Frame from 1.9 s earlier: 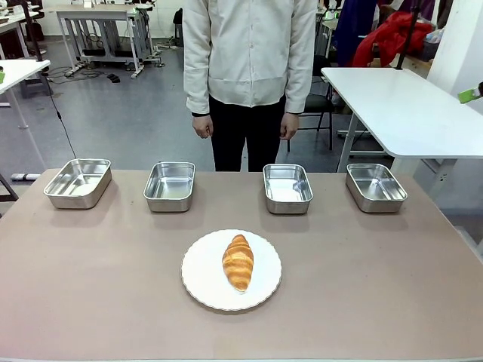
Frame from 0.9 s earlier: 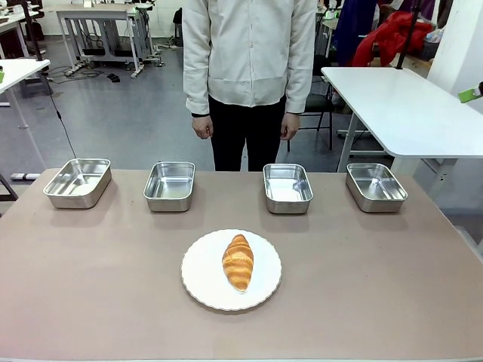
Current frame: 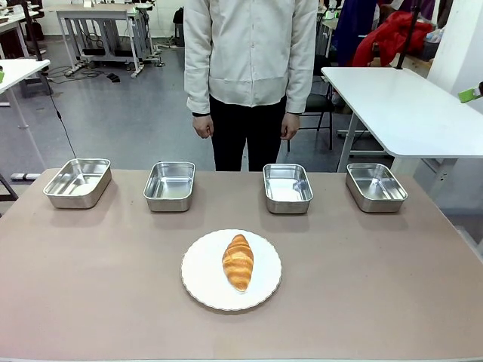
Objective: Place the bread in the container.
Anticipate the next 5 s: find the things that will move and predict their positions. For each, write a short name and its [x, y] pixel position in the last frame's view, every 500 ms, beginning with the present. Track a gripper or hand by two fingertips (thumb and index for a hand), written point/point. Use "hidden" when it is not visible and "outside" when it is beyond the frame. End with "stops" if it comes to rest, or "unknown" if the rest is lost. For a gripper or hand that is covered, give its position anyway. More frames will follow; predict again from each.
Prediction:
hand on the left: [212, 136]/[207, 138] [213, 134]/[207, 136] [221, 135]/[216, 136] [231, 136]/[226, 137] [231, 139]/[226, 140] [223, 136]/[218, 137] [207, 140]/[202, 142] [199, 140]/[193, 142] [200, 139]/[194, 141] [202, 138]/[197, 141] [204, 138]/[199, 140]
hand on the right: [282, 137]/[287, 140] [287, 147]/[296, 154] [285, 149]/[291, 160] [280, 149]/[283, 163] [279, 148]/[282, 164] [278, 149]/[282, 163] [275, 154]/[282, 163] stops
robot's right gripper: [475, 97]/[461, 98] [475, 97]/[461, 98] [475, 97]/[461, 98] [475, 97]/[461, 98] [475, 97]/[461, 98] [475, 97]/[461, 98] [463, 79]/[447, 81] [388, 79]/[362, 75] [319, 136]/[284, 135] [308, 167]/[268, 167] [306, 166]/[266, 166]

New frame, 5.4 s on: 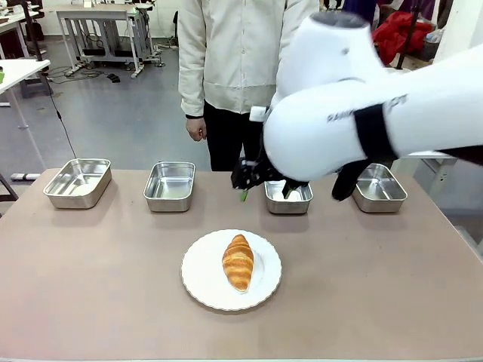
croissant: [238, 262] [238, 262] [238, 262] [238, 262] [238, 262] [238, 263] [238, 263] [239, 263] [245, 224] [262, 179] [284, 170]
robot's right gripper: [281, 201]/[242, 200] [265, 234]/[224, 231] [255, 252]/[215, 250] [254, 262]/[215, 261] [254, 268]/[216, 268] [251, 270]/[225, 270] [248, 270]/[226, 269] [248, 270]/[226, 269] [252, 238]/[231, 237] [268, 182]/[246, 181] [292, 172]/[272, 171]

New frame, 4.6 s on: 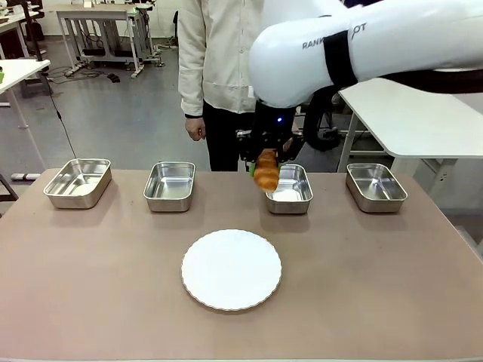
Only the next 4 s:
croissant: [266, 170] [288, 170] [289, 174] [286, 176] [282, 191] stops
hand on the right: [274, 152]/[283, 163] [273, 151]/[283, 163] [273, 151]/[283, 163] [273, 151]/[283, 163] [273, 151]/[282, 164] [273, 151]/[282, 164] [273, 150]/[283, 162] [276, 143]/[285, 152] [284, 135]/[288, 138]
robot's right gripper: [273, 176]/[251, 175] [294, 173]/[275, 173] [295, 178]/[277, 179] [295, 178]/[273, 178] [301, 175]/[271, 176] [301, 175]/[271, 177] [300, 175]/[270, 176] [309, 163]/[276, 166] [346, 192]/[310, 198]

